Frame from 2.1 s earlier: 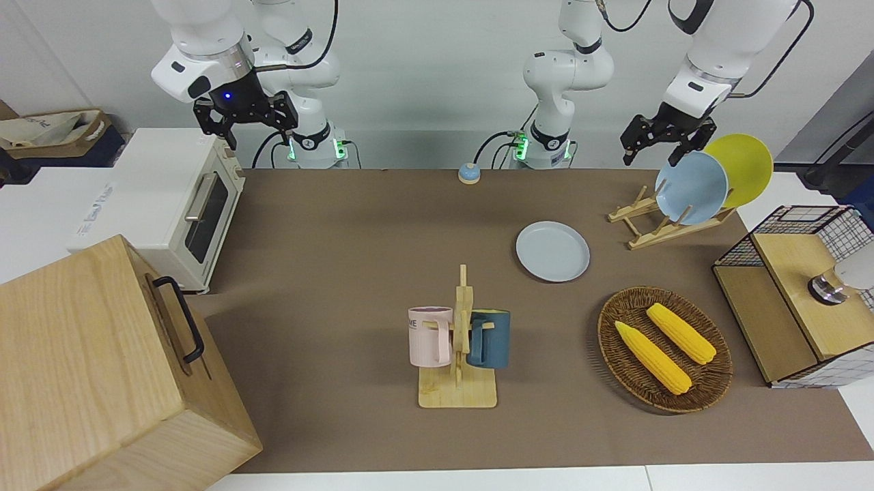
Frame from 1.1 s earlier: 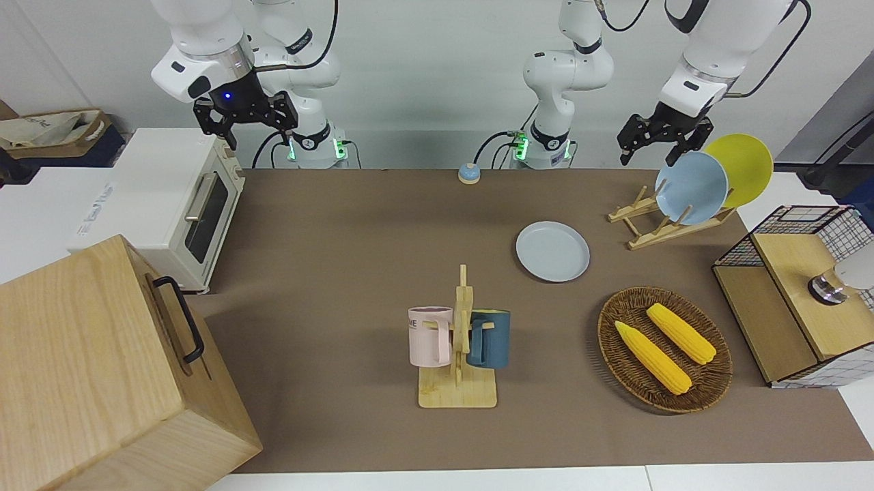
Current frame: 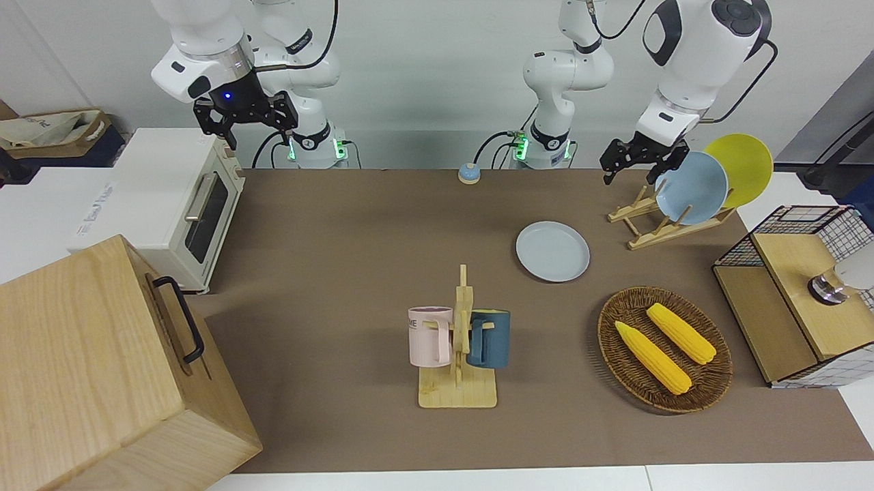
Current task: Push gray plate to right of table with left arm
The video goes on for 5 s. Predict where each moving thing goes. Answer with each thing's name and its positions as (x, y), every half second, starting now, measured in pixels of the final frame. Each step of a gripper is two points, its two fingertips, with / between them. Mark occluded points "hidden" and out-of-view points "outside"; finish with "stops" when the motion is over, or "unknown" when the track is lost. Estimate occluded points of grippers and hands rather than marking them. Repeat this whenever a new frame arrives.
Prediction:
gray plate: (553, 251) (553, 251) (553, 251) (553, 251) (553, 251) (553, 251) (553, 251) (550, 251) (525, 250) (501, 249) (475, 248)
robot's left gripper: (607, 183)/(647, 182) (598, 191)/(637, 192) (588, 211)/(625, 212) (584, 222)/(620, 222) (574, 234)/(609, 234) (568, 246)/(601, 246) (567, 248)/(598, 248) (582, 252)/(583, 252) (581, 252)/(581, 252) (540, 248)/(541, 248) (505, 245)/(505, 245)

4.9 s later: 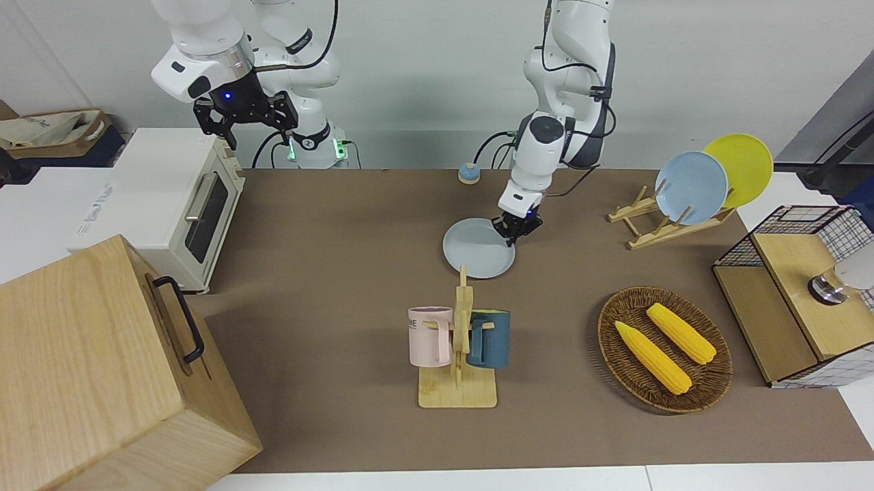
gray plate: (479, 248) (449, 247) (418, 246) (388, 245) (362, 243) (356, 243) (350, 243) stops
robot's left gripper: (509, 245)/(510, 245) (480, 243)/(481, 243) (448, 243)/(448, 243) (421, 241)/(421, 241) (393, 239)/(394, 239) (378, 238)/(379, 238) (371, 239)/(387, 237) (365, 238)/(397, 233) (385, 238)/(418, 234) (417, 232)/(452, 228) (474, 220)/(511, 217)

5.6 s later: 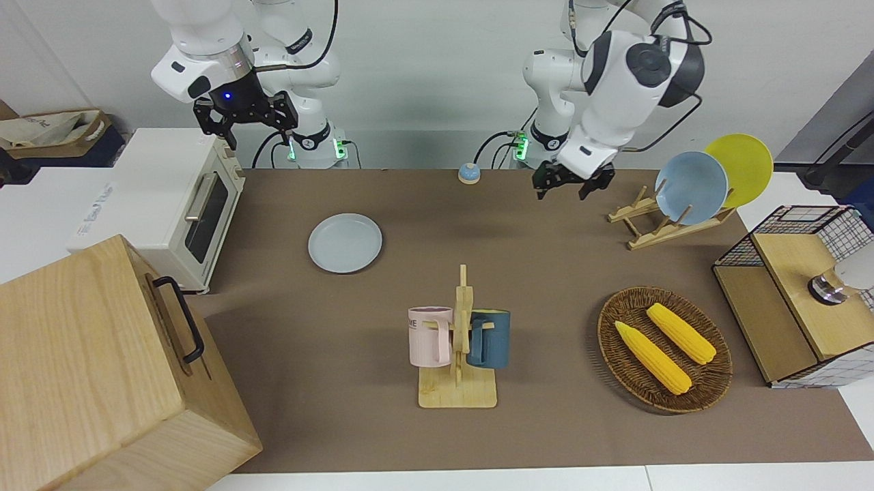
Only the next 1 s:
robot's left gripper: (540, 197)/(579, 197) (581, 180)/(622, 180) (615, 168)/(657, 168)

